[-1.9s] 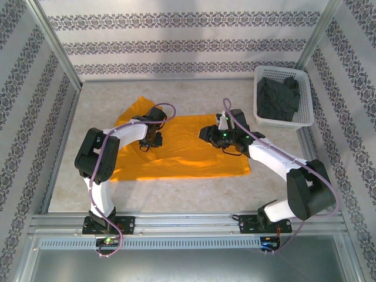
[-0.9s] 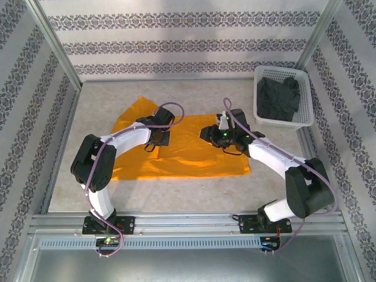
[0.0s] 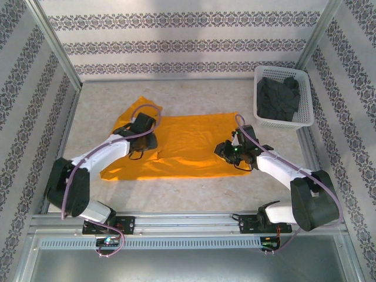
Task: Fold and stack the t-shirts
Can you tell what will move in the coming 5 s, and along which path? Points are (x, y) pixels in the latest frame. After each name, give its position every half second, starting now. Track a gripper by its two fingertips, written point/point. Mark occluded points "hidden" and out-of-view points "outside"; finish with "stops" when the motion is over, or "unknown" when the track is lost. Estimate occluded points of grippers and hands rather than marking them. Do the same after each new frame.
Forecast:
orange t-shirt: (175, 145) (170, 148) (164, 153) (161, 155) stops
robot's left gripper: (145, 144)/(153, 143) (127, 166)/(132, 161) (111, 176)/(115, 170) (111, 127)/(116, 122) (120, 109)/(125, 105) (123, 104)/(129, 100) (126, 107)/(129, 106) (127, 108)/(127, 108) (129, 106)/(129, 106) stops
robot's right gripper: (215, 152)/(218, 155) (218, 164)/(221, 167) (206, 175)/(211, 178) (208, 131)/(214, 134) (208, 117)/(213, 120) (209, 116)/(215, 120) (210, 116)/(216, 120) (224, 117)/(229, 121) (224, 120)/(230, 123) (223, 120)/(226, 121) (225, 121)/(225, 121)

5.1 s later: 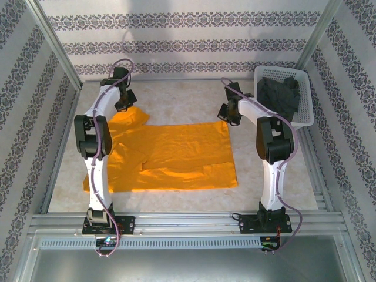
orange t-shirt: (161, 155) (162, 155) (162, 160) (162, 166) (162, 167) (162, 167) (162, 167) (162, 168) (163, 163) (165, 157) (166, 150)
robot's left gripper: (128, 106)/(128, 106) (120, 119)/(121, 119) (108, 135)/(108, 135) (103, 157)/(103, 157) (100, 168)/(101, 168) (101, 177)/(101, 176) (101, 179)/(101, 178) (101, 185)/(106, 179) (96, 165)/(102, 157) (105, 161)/(109, 155) (112, 148)/(116, 142)
robot's right gripper: (225, 120)/(225, 120) (227, 115)/(228, 116) (231, 129)/(231, 129) (233, 142)/(234, 143) (234, 149)/(235, 149) (233, 153)/(236, 154) (232, 153)/(234, 154) (228, 160)/(228, 160) (224, 149)/(226, 150) (221, 148)/(223, 149) (225, 128)/(227, 130)

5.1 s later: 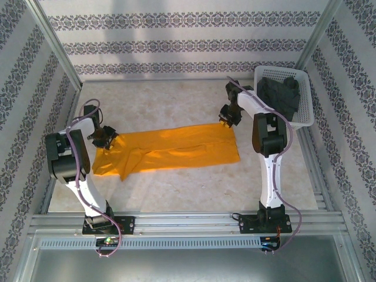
robot's left gripper: (112, 146)/(116, 140) (111, 134)/(118, 127) (131, 150)/(140, 145) (141, 150)/(145, 148) (149, 163)/(156, 161) (149, 156)/(154, 154) (152, 156)/(159, 153) (112, 160)/(119, 152) (114, 164)/(119, 158) (116, 159)/(116, 159) (111, 147)/(111, 147)
robot's right gripper: (224, 124)/(226, 126) (213, 110)/(220, 114) (192, 130)/(200, 133) (191, 131)/(199, 135) (192, 135)/(200, 138) (193, 137)/(201, 140) (189, 137)/(196, 139) (173, 144)/(180, 146) (171, 145)/(177, 146) (171, 145)/(177, 146) (175, 140)/(181, 142)

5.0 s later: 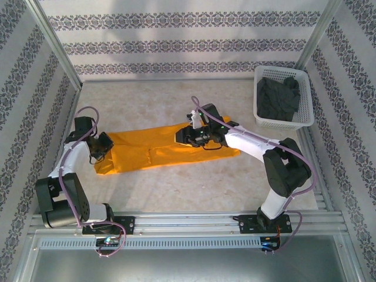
orange t-shirt: (167, 145) (167, 145) (166, 145) (166, 145) (168, 144) (186, 141) (200, 139) (199, 139) (199, 139) (195, 139) (190, 138)
robot's left gripper: (111, 147)/(111, 147) (109, 140)/(109, 140) (103, 145)/(108, 141) (101, 141)/(105, 137) (126, 150)/(129, 146) (144, 119)/(148, 116) (185, 97)/(191, 92) (169, 106)/(177, 99) (165, 165)/(174, 160) (163, 178)/(172, 173) (155, 193)/(163, 187)
robot's right gripper: (175, 140)/(181, 142) (176, 139)/(182, 141) (184, 138)/(190, 140) (206, 125)/(208, 126) (215, 133)/(219, 134) (221, 166)/(225, 167) (197, 179)/(203, 182) (221, 159)/(229, 164) (233, 182)/(241, 186) (224, 186)/(224, 186) (210, 187)/(210, 187)

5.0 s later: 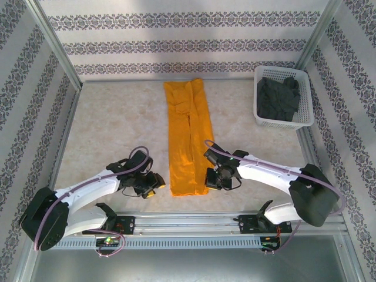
orange t-shirt: (190, 138) (190, 138) (190, 138) (189, 132) (189, 123) (189, 119) (189, 118) (189, 118) (189, 117) (187, 137) (185, 141)
robot's left gripper: (155, 193)/(163, 187) (165, 198)/(172, 193) (173, 196)/(174, 195) (175, 185)/(175, 185) (172, 138)/(172, 137) (174, 119)/(174, 119) (163, 130)/(170, 123) (166, 156)/(171, 148) (173, 148)/(173, 148) (165, 170)/(165, 170) (161, 165)/(161, 165)
robot's right gripper: (210, 187)/(210, 187) (214, 191)/(214, 191) (214, 191)/(214, 191) (214, 185)/(215, 185) (207, 139)/(208, 139) (205, 119)/(205, 119) (207, 116)/(215, 121) (212, 147)/(220, 153) (210, 148)/(210, 148) (208, 168)/(208, 168) (208, 169)/(208, 170)

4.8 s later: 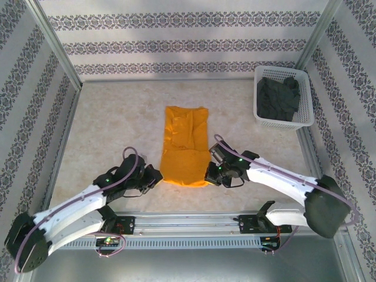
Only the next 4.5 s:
orange t-shirt: (186, 148) (185, 132) (186, 126) (186, 123) (186, 123) (169, 119) (141, 111) (112, 104) (101, 101) (101, 101)
robot's left gripper: (163, 178)/(163, 178) (161, 142)/(162, 142) (167, 106)/(168, 104) (163, 123)/(168, 115) (193, 147)/(198, 135) (196, 136)/(196, 136) (141, 121)/(141, 120) (107, 113)/(108, 113) (102, 122)/(110, 109) (108, 131)/(124, 117)
robot's right gripper: (207, 180)/(208, 181) (208, 142)/(208, 142) (203, 102)/(205, 105) (207, 103)/(214, 109) (217, 136)/(224, 144) (222, 137)/(228, 144) (220, 137)/(226, 144) (207, 132)/(214, 138) (201, 123)/(207, 129) (222, 116)/(238, 125)

